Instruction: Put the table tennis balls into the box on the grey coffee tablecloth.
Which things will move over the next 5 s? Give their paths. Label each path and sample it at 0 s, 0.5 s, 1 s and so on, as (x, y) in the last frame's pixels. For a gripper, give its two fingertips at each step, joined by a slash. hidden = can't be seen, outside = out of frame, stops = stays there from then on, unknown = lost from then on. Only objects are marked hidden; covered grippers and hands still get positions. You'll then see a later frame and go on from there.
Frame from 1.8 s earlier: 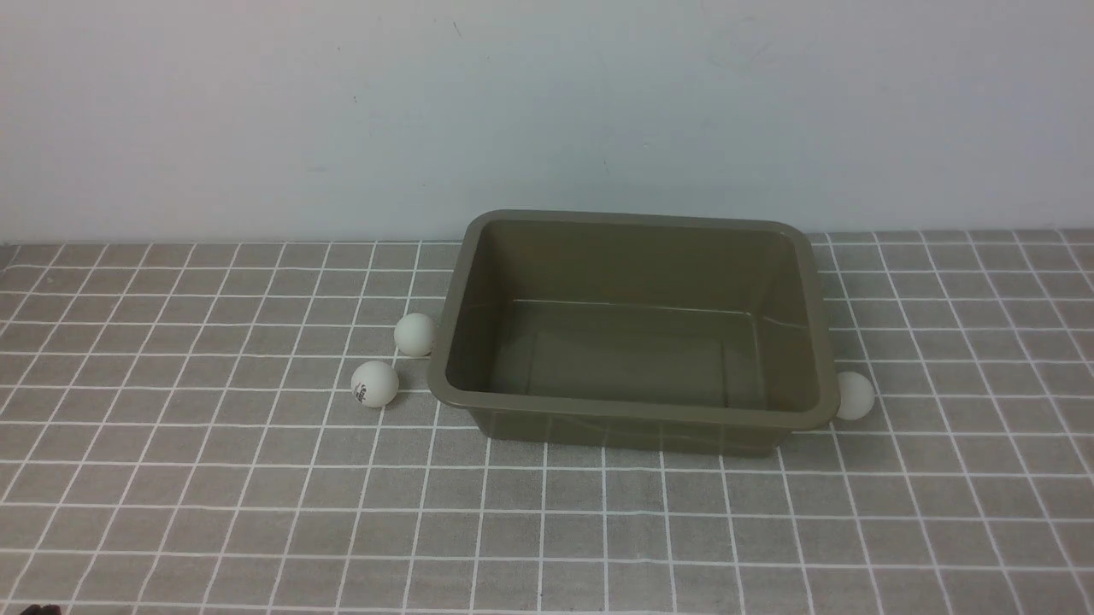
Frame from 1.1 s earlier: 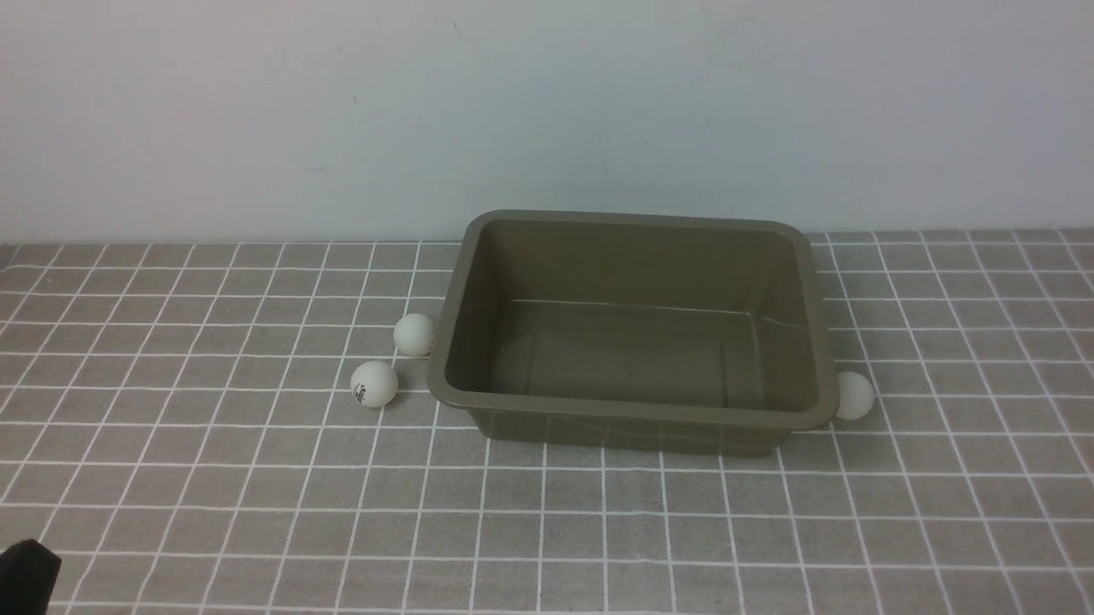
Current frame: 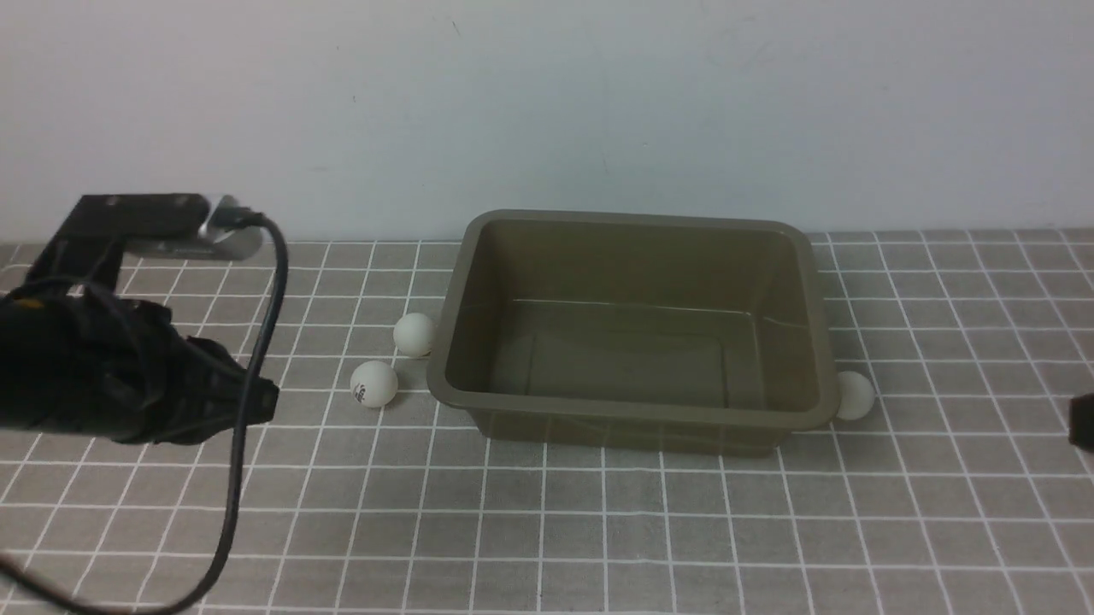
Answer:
white table tennis ball: (374, 383) (374, 383) (374, 383) hidden (526, 260) (576, 314) (618, 352) (630, 326) (632, 325) (626, 333) (621, 339)
white table tennis ball: (415, 335) (415, 335) (415, 335) (415, 335) (415, 335) (415, 335) (415, 335) (414, 335) (389, 317) (427, 316) (499, 336)
white table tennis ball: (851, 395) (851, 395) (851, 395) (851, 395) (858, 391) (891, 373) (884, 357) (716, 350) (642, 360) (627, 382) (619, 404)
robot's left gripper: (267, 403)/(267, 403) (319, 337)/(327, 339) (350, 365)/(401, 380) (338, 318)/(373, 329) (518, 274)/(556, 293) (415, 237)/(482, 249) (289, 259)/(290, 259) (387, 311)/(445, 322) (390, 324)/(424, 333) (468, 164)/(508, 177) (497, 255)/(561, 272)
robot's right gripper: (1092, 410)/(1092, 410) (1031, 347)/(1032, 348) (1030, 337)/(1031, 338) outside (919, 348)/(954, 351) (826, 387)/(889, 398) (895, 305)/(939, 317) (705, 229)/(765, 227) (995, 54)/(1039, 42) outside outside

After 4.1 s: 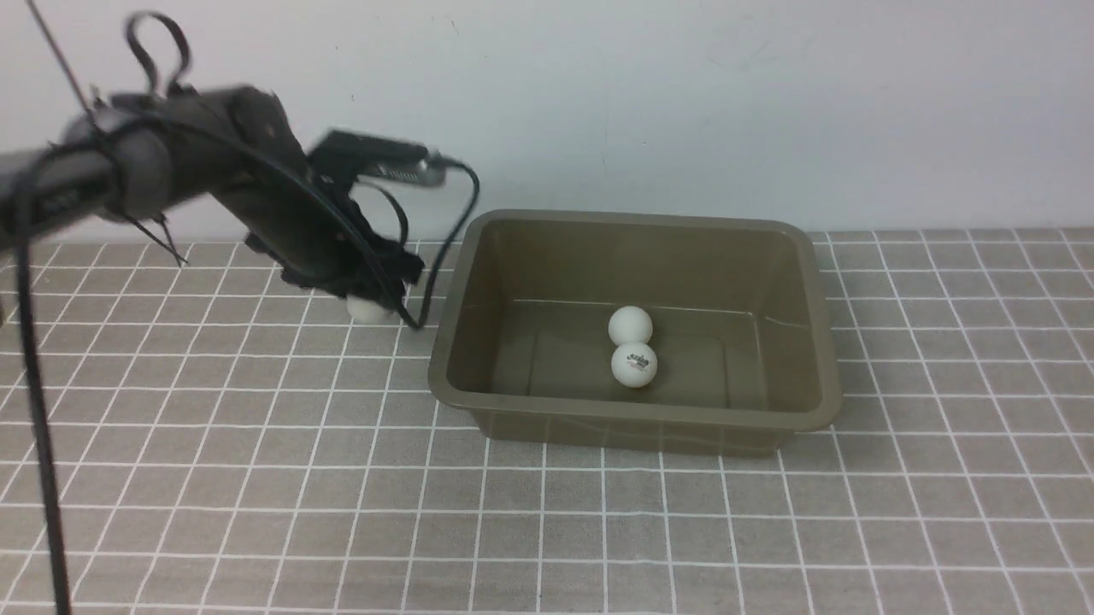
white table tennis ball: (631, 328) (625, 334) (620, 340) (617, 340) (620, 343) (621, 347) (620, 351) (622, 357) (620, 361) stops
white table tennis ball: (369, 301) (441, 320) (514, 339) (524, 347) (521, 363) (520, 371) (523, 367) (527, 354) (526, 354) (524, 361) (523, 366)
white table tennis ball: (634, 364) (626, 386) (617, 409) (613, 411) (607, 407) (596, 405) (581, 405) (564, 404) stops
robot's left gripper: (358, 283)/(394, 291) (501, 202)/(539, 217) (498, 244)/(550, 258) (354, 162)/(354, 162) (82, 373)/(82, 373) outside (33, 475)/(33, 475) outside stops

